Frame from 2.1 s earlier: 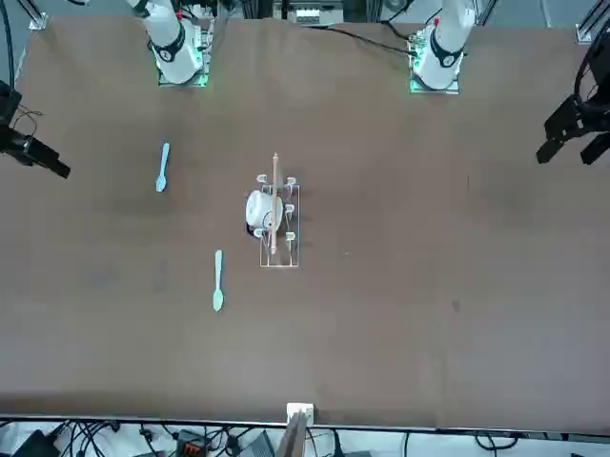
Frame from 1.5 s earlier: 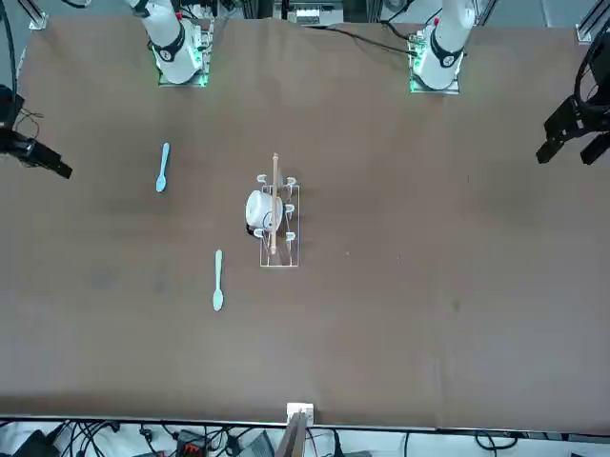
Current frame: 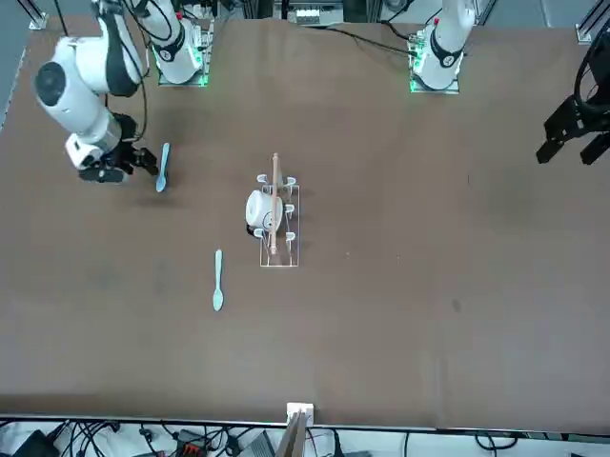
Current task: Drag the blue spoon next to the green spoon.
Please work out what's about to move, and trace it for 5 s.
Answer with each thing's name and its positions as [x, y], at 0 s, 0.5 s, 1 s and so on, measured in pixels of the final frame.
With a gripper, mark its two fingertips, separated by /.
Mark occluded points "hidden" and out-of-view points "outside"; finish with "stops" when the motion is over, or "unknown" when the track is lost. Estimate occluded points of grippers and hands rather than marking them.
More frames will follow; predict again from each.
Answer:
blue spoon: [163, 169] [163, 169] [163, 169] [163, 169] [163, 169] [163, 169] [163, 169] [163, 169] [163, 169] [160, 173] [154, 179]
left gripper: [152, 174]/[158, 170] [159, 177]/[170, 178] [158, 172]/[174, 173] [158, 171]/[174, 172] [158, 169]/[174, 170] [159, 169]/[173, 169] [160, 169]/[172, 169] [161, 169]/[169, 169] [161, 169]/[168, 169] [158, 172]/[165, 173] [152, 178]/[159, 179]

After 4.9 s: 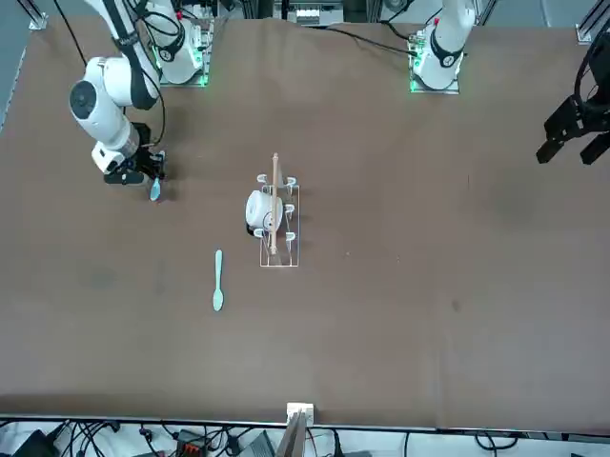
blue spoon: [157, 177] [143, 187] [137, 202] [145, 229] [152, 255] [162, 273] [173, 281] [185, 290] [193, 289] [198, 283] [199, 281]
left gripper: [155, 176]/[163, 177] [141, 185]/[149, 186] [136, 200]/[144, 201] [144, 227]/[151, 228] [151, 254]/[158, 255] [160, 271]/[168, 272] [172, 278]/[180, 279] [184, 285]/[191, 286] [192, 284]/[199, 285] [196, 281]/[206, 282] [190, 285]/[199, 284]

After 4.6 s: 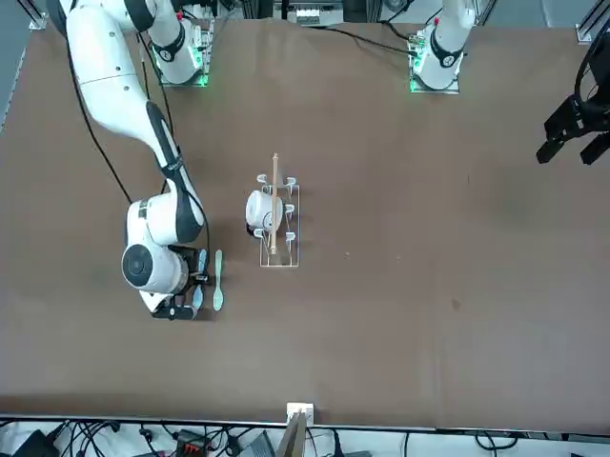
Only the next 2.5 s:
left gripper: [197, 280]/[208, 281] [187, 286]/[196, 286] [177, 292]/[184, 290] [123, 277]/[127, 270] [68, 240]/[72, 233] [45, 196]/[49, 189]

